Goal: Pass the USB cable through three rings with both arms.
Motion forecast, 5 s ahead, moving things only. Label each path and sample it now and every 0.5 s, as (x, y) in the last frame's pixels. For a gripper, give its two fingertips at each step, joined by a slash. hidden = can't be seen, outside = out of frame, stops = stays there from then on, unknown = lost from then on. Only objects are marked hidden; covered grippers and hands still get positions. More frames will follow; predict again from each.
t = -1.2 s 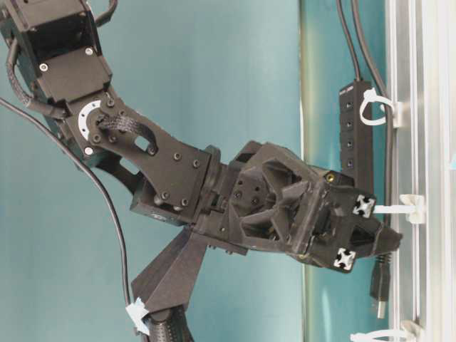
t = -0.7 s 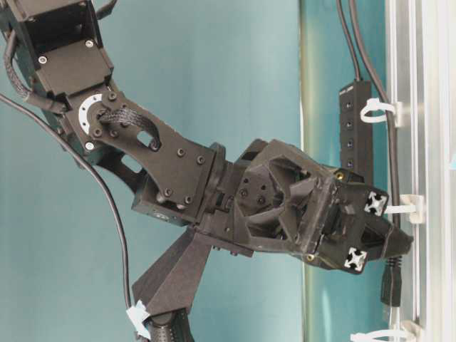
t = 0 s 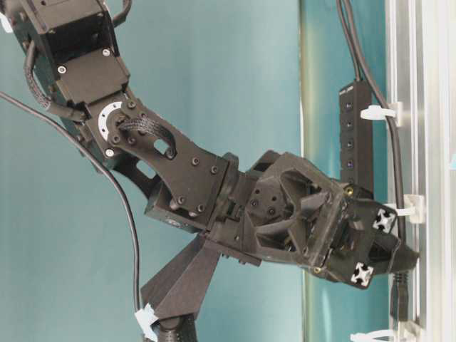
black robot gripper: (418, 257)/(413, 260) (410, 281)/(405, 283) (409, 301)/(404, 303) (409, 314)/(405, 316) (408, 324)/(404, 326) (407, 326)/(403, 327) (409, 328)/(402, 328) (414, 330)/(399, 325) (436, 333)/(387, 316) (410, 335)/(359, 310) (351, 296)/(323, 275)

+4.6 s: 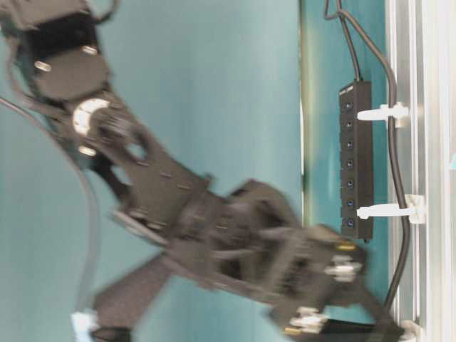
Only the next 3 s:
black robot gripper: (402, 335)/(353, 309) (338, 286)/(316, 267) (275, 238)/(278, 225) (236, 217)/(247, 205) (228, 211)/(241, 199) stops

